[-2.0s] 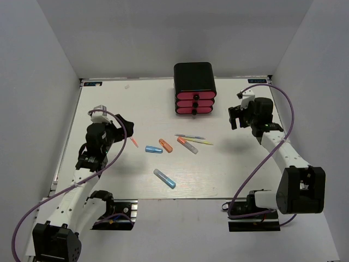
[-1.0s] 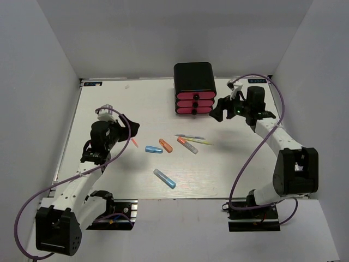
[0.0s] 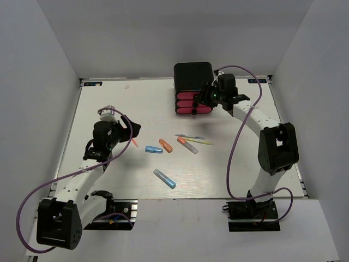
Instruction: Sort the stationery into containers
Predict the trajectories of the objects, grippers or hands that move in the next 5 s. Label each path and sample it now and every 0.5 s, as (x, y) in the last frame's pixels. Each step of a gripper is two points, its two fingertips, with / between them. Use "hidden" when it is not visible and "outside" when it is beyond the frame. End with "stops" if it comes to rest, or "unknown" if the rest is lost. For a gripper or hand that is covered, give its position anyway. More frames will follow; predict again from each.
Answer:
orange correction tape: (166, 146) (166, 146) (166, 146) (166, 146) (166, 146) (166, 146) (166, 146) (166, 146) (166, 146) (165, 145) (165, 127)
robot's left gripper: (127, 129)/(140, 125) (127, 129)/(140, 125) (129, 128)/(140, 124) (134, 135)/(144, 129) (139, 145)/(149, 135) (146, 134)/(153, 134) (145, 139)/(154, 140) (134, 145)/(144, 140) (133, 152)/(142, 145) (133, 152)/(142, 146) (135, 154)/(144, 147)
robot's right gripper: (194, 100)/(200, 102) (192, 99)/(199, 101) (193, 98)/(197, 99) (195, 104)/(199, 106) (192, 109)/(204, 112) (198, 130)/(202, 129) (190, 153)/(193, 137) (166, 145)/(168, 138) (163, 148)/(167, 142) (165, 147)/(167, 143) (166, 136)/(168, 132)

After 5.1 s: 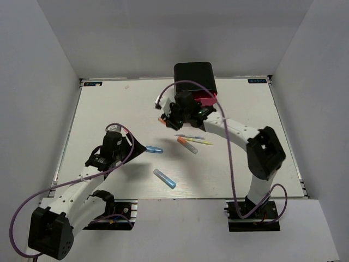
orange correction tape: (165, 122) (182, 90) (196, 90) (197, 96) (197, 97) stops
blue correction tape: (154, 150) (154, 150) (154, 150) (154, 150) (154, 150) (154, 150) (154, 150) hidden (152, 150) hidden (182, 87)
robot's left gripper: (135, 154)/(145, 148) (140, 144)/(151, 142) (140, 143)/(152, 142) (140, 144)/(152, 143) (141, 142)/(154, 141) (142, 142)/(153, 143) (150, 138)/(158, 145) (152, 145)/(159, 154) (154, 146)/(157, 151) (159, 135)/(161, 138) (182, 85)/(185, 89)
robot's right gripper: (167, 125)/(169, 121) (186, 90)/(187, 86) (200, 91)/(200, 86) (201, 98)/(201, 93) (200, 99)/(200, 92) (200, 90)/(200, 88) (200, 111)/(200, 100) (200, 120)/(200, 109) (200, 123)/(200, 113) (201, 117)/(202, 111) (213, 101)/(213, 101)

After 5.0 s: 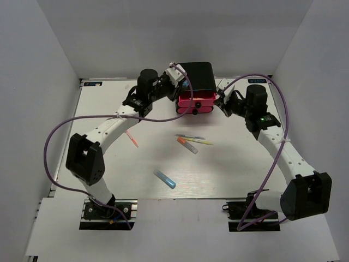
blue correction tape: (182, 87) (190, 89) (188, 97) (189, 99) (189, 99) (189, 98) hidden hidden hidden hidden hidden
robot's left gripper: (183, 83)/(186, 87) (192, 85)/(195, 89) (192, 83)/(197, 90) (184, 83)/(186, 85) (147, 117)/(159, 120) (140, 129)/(152, 129) (140, 130)/(152, 130) (140, 131)/(151, 131) (146, 133)/(147, 133) (146, 135)/(147, 135) (145, 136)/(147, 136)
robot's right gripper: (214, 102)/(214, 102) (217, 104)/(217, 104) (211, 111)/(215, 105) (208, 114)/(208, 113) (205, 112)/(205, 107) (204, 110)/(205, 102) (202, 107)/(203, 96) (202, 108)/(202, 98) (207, 115)/(207, 115) (194, 116)/(204, 112) (195, 112)/(203, 114)

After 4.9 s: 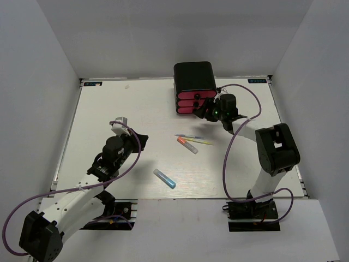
thin orange pen: hidden hidden hidden hidden hidden hidden (130, 136) (130, 136) (131, 135) (135, 133) (157, 100)
robot's left gripper: (145, 136)/(147, 136) (145, 137)/(146, 137) (145, 138)/(146, 138) (144, 139)/(146, 139) (139, 140)/(145, 138) (134, 146)/(143, 141) (129, 139)/(136, 134) (126, 144)/(135, 139) (130, 139)/(135, 136) (133, 139)/(135, 139) (155, 110)/(156, 110)
robot's right gripper: (195, 113)/(202, 115) (194, 107)/(200, 109) (193, 104)/(199, 106) (193, 103)/(197, 105) (195, 112)/(199, 114) (191, 115)/(202, 119) (192, 135)/(201, 130) (194, 142)/(199, 134) (194, 142)/(199, 133) (194, 135)/(199, 123) (204, 113)/(204, 113)

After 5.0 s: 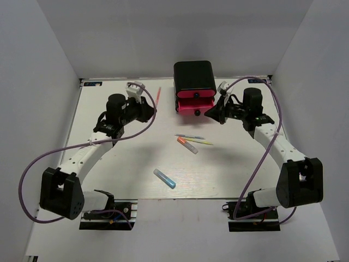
thin orange pen: (157, 100) (183, 91) (194, 94) (195, 96) (197, 103) stops
thin yellow pen: (198, 141) (198, 141) (198, 141) (198, 141) (198, 141) (198, 141) (198, 141) (198, 141) (197, 143) (197, 132) (199, 99)
orange-capped highlighter: (188, 145) (188, 145) (188, 145) (188, 145) (188, 145) (188, 145) (188, 145) (188, 145) (185, 149) (183, 153) (183, 153)
robot's left gripper: (155, 110)/(156, 110) (180, 96)/(181, 98) (191, 98)/(192, 99) (190, 99)/(191, 100) (191, 99)/(193, 102) (187, 83)/(196, 94) (153, 126)/(167, 127) (139, 137)/(154, 131) (139, 139)/(153, 133) (150, 132)/(163, 133) (156, 129)/(168, 134)
robot's right gripper: (204, 113)/(204, 113) (214, 106)/(214, 106) (218, 108)/(219, 107) (217, 111)/(220, 108) (216, 113)/(220, 109) (212, 132)/(213, 125) (211, 148)/(209, 140) (210, 148)/(210, 141) (209, 144)/(209, 143) (208, 132)/(208, 131) (212, 101)/(212, 100)

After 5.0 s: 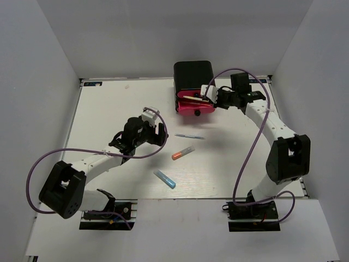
thin blue-grey pen: (190, 136) (190, 136) (190, 136) (190, 136) (190, 136) (190, 137) (189, 137) (187, 130) (191, 105) (195, 101) (194, 105)
robot's left gripper: (156, 129)/(168, 135) (157, 127)/(169, 134) (165, 124)/(175, 133) (161, 129)/(170, 134) (151, 136)/(163, 136) stops
robot's right gripper: (212, 102)/(212, 101) (211, 101)/(211, 100) (209, 102)/(209, 97) (206, 142)/(204, 135) (200, 141)/(200, 133) (199, 142)/(199, 135) (198, 139)/(198, 136) (196, 137)/(196, 137) (201, 106)/(201, 106) (205, 101)/(205, 101) (203, 105)/(204, 100)

